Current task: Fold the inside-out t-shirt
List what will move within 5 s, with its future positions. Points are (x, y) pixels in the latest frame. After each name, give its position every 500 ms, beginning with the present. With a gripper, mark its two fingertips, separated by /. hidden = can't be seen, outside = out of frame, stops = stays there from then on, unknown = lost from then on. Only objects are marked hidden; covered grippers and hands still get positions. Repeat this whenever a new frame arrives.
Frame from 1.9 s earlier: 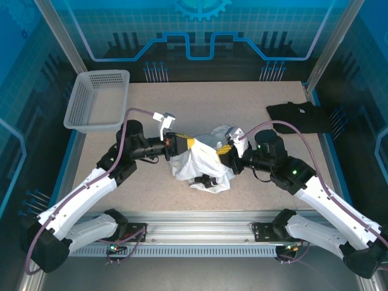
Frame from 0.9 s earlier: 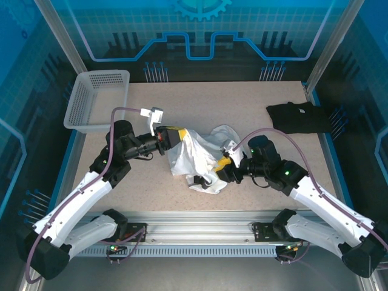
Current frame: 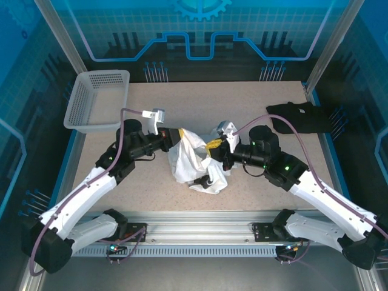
robot's left gripper: (181, 131)/(183, 131) (169, 145)/(177, 145) (180, 160)/(189, 162) (191, 159)/(192, 159) (190, 149)/(190, 150) (189, 145)/(189, 145) (191, 147)/(191, 147) (187, 150)/(190, 151) (179, 148)/(187, 155) (192, 146)/(196, 161) (202, 162)/(202, 163)
robot's right gripper: (207, 147)/(207, 147) (192, 138)/(192, 138) (195, 136)/(195, 135) (203, 134)/(203, 133) (213, 142)/(215, 141) (214, 153)/(219, 148) (198, 159)/(200, 155) (202, 151)/(202, 151) (202, 154)/(202, 154) (205, 160)/(205, 160) (206, 161)/(206, 160)

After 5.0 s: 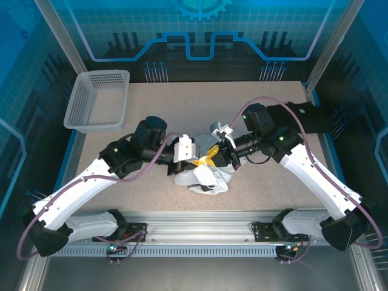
white t-shirt with black print: (206, 161) (206, 160) (202, 159) (201, 156) (219, 119) (200, 139) (196, 148) (196, 150) (202, 141) (212, 137) (196, 152)
robot's left gripper: (202, 162)/(202, 163) (190, 155)/(190, 155) (171, 142)/(171, 142) (164, 132)/(164, 132) (135, 88)/(135, 88) (142, 102)/(143, 102) (143, 111)/(143, 111) (145, 114)/(145, 114) (142, 107)/(142, 107) (130, 97)/(130, 97) (139, 116)/(139, 116)
robot's right gripper: (206, 161)/(206, 160) (222, 157)/(230, 151) (225, 157)/(238, 154) (236, 138)/(236, 138) (266, 97)/(266, 97) (241, 131)/(243, 131) (236, 135)/(246, 133) (237, 150)/(248, 150) (254, 115)/(254, 115) (258, 120)/(262, 119) (236, 150)/(245, 150)

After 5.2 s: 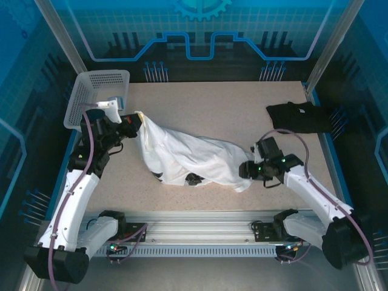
robot's left gripper: (139, 116)/(140, 116) (140, 117)/(140, 117) (140, 117)/(140, 117) (140, 116)/(140, 116) (120, 105)/(120, 105) (123, 109)/(123, 109) (122, 113)/(122, 113) (124, 113)/(125, 113) (127, 112)/(127, 112) stops
robot's right gripper: (242, 172)/(252, 173) (237, 185)/(244, 187) (242, 176)/(248, 177) (242, 185)/(242, 185) (262, 132)/(262, 132) (249, 125)/(249, 125) (248, 118)/(248, 118) (245, 116)/(251, 117) (222, 147)/(235, 146) (236, 159)/(240, 160) (234, 147)/(234, 147)

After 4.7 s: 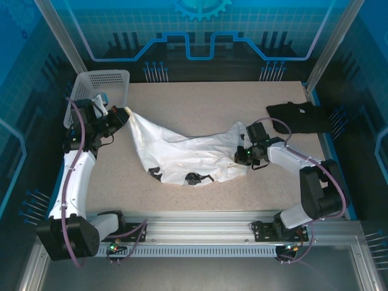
white t-shirt with black print: (189, 154) (189, 155) (189, 155) (189, 155) (189, 156) (189, 156) (189, 156) (189, 156) (189, 155) (187, 141) (183, 152)
robot's left gripper: (128, 113)/(128, 113) (130, 113)/(130, 112) (129, 113)/(130, 112) (130, 113)/(130, 113) (131, 114)/(131, 114) (131, 114)/(131, 114) (131, 114)/(131, 114) (131, 114)/(131, 114) (131, 114)/(132, 114) (103, 99)/(103, 99) (109, 115)/(110, 114)
robot's right gripper: (236, 160)/(236, 160) (219, 148)/(219, 148) (238, 160)/(238, 160) (244, 159)/(251, 161) (231, 165)/(240, 167) (243, 165)/(243, 165) (233, 160)/(241, 162) (239, 164)/(241, 164) (249, 145)/(249, 145) (258, 102)/(258, 102) (246, 161)/(246, 161)

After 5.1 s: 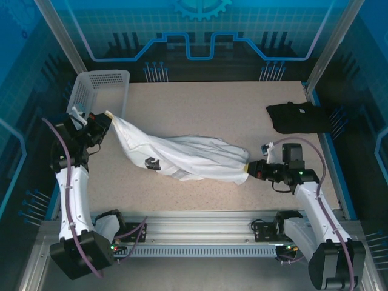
white t-shirt with black print: (182, 155) (184, 158) (189, 147) (193, 105) (195, 96) (195, 97) (190, 116) (201, 135) (200, 140) stops
robot's left gripper: (111, 117)/(111, 117) (119, 123)/(119, 123) (115, 111)/(115, 111) (67, 56)/(67, 56) (114, 56)/(114, 56) (87, 29)/(87, 29) (35, 36)/(36, 36) (111, 39)/(111, 39) (149, 74)/(156, 69) (148, 99)/(156, 92) (212, 154)/(220, 159)
robot's right gripper: (245, 168)/(245, 168) (243, 170)/(243, 171) (259, 120)/(259, 120) (332, 73)/(332, 73) (287, 65)/(287, 65) (310, 48)/(310, 48) (358, 68)/(359, 68) (311, 59)/(311, 59) (259, 79)/(263, 79) (262, 119)/(271, 120) (265, 164)/(274, 168)

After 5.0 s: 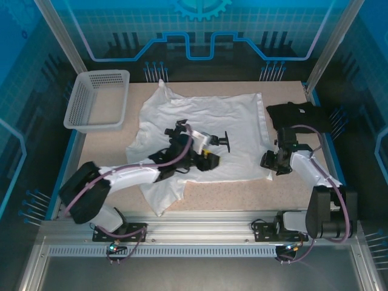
robot's left gripper: (211, 153)/(219, 158) (247, 174)/(253, 185) (253, 174)/(255, 179) (240, 168)/(240, 168) (235, 165)/(236, 165) (236, 165)/(236, 165) (236, 166)/(236, 166) (236, 166)/(236, 167) (236, 166)/(236, 166) (231, 169)/(231, 169) (227, 173)/(227, 173)
robot's right gripper: (264, 164)/(274, 168) (269, 170)/(270, 170) (267, 164)/(268, 164) (253, 150)/(253, 150) (246, 146)/(253, 148) (241, 162)/(251, 163) (249, 153)/(254, 153) (251, 153)/(257, 153) (237, 158)/(248, 157) (251, 160)/(251, 160) (250, 166)/(250, 167)

